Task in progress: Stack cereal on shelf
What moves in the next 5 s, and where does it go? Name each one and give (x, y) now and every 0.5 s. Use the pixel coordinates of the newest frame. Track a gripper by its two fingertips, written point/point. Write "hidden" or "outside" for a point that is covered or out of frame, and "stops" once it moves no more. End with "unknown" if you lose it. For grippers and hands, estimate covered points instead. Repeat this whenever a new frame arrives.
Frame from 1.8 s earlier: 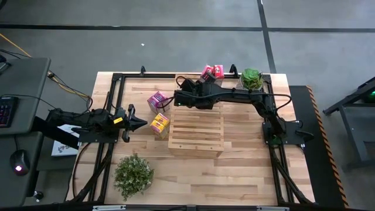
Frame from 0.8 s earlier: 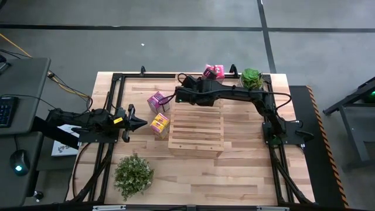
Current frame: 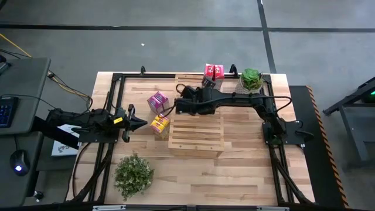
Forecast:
robot's left gripper: (147, 123)/(147, 123) (147, 123)/(147, 123) (147, 123)/(147, 123) (147, 123)/(147, 123) (140, 111)/(140, 111) (148, 96)/(151, 102) (158, 98)/(158, 106) (157, 98)/(156, 105) (156, 99)/(155, 107) (153, 97)/(152, 104) (154, 100)/(152, 107)
robot's right gripper: (198, 91)/(198, 91) (202, 104)/(202, 104) (224, 115)/(224, 115) (219, 122)/(219, 122) (215, 121)/(215, 121) stops

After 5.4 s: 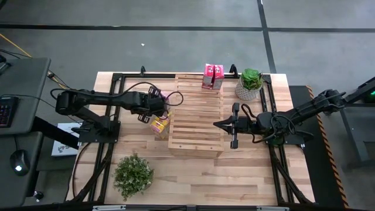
robot's left gripper: (155, 99)/(153, 105) (156, 97)/(153, 104) (156, 99)/(154, 107) (148, 101)/(147, 108) (150, 97)/(150, 105) stops

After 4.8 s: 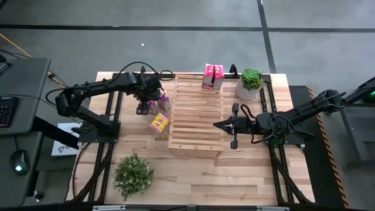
purple cereal box: (152, 105) (152, 105) (151, 105) (151, 105) (150, 99) (156, 88) (181, 86) (193, 108) stops
robot's left gripper: (149, 96)/(148, 106) (147, 98)/(146, 108) (146, 101)/(144, 111) (147, 102)/(146, 110) (143, 101)/(143, 107) (142, 80)/(145, 87) (175, 84)/(176, 92) (188, 103)/(187, 111) (188, 107)/(186, 114) stops

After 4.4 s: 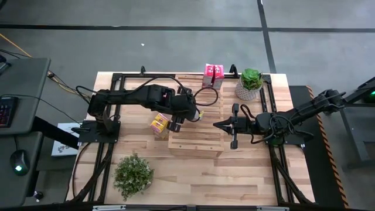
robot's left gripper: (189, 107)/(187, 114) (189, 107)/(187, 114) (189, 106)/(186, 115) (189, 100)/(186, 111) (187, 92)/(185, 103) (172, 90)/(173, 103) (163, 106)/(164, 118) (154, 105)/(155, 116) stops
robot's right gripper: (213, 124)/(213, 124) (213, 124)/(213, 124) (213, 124)/(213, 124) (213, 124)/(213, 124) (213, 124)/(213, 124) (213, 124)/(213, 124) (212, 122)/(213, 120) (199, 120)/(203, 106) (198, 111)/(204, 99) (192, 113)/(197, 100) (191, 112)/(195, 100)

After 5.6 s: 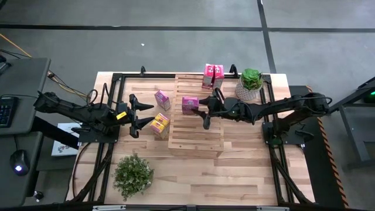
purple cereal box: (190, 105) (206, 98) (223, 91) (215, 88) (211, 93) (219, 92) (220, 91) (218, 90) stops
robot's right gripper: (192, 109)/(194, 102) (205, 103)/(209, 97) (221, 94)/(228, 92) (211, 91)/(219, 89) (209, 96)/(217, 93) (222, 95)/(229, 94) (217, 95)/(224, 94) (216, 94)/(223, 93) (215, 96)/(223, 94) (214, 96)/(224, 94) (211, 98)/(221, 95)

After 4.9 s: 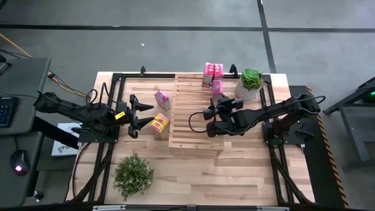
robot's left gripper: (154, 107)/(154, 118) (154, 107)/(154, 118) (154, 107)/(154, 118) (154, 108)/(154, 119) (158, 100)/(162, 109) (156, 96)/(154, 105) (156, 96)/(153, 105) (158, 95)/(156, 104) (159, 96)/(156, 104) (158, 92)/(155, 103) (159, 90)/(158, 103)
robot's right gripper: (211, 98)/(221, 94) (211, 100)/(221, 97) (214, 104)/(224, 99) (218, 124)/(225, 114) (224, 123)/(231, 114) stops

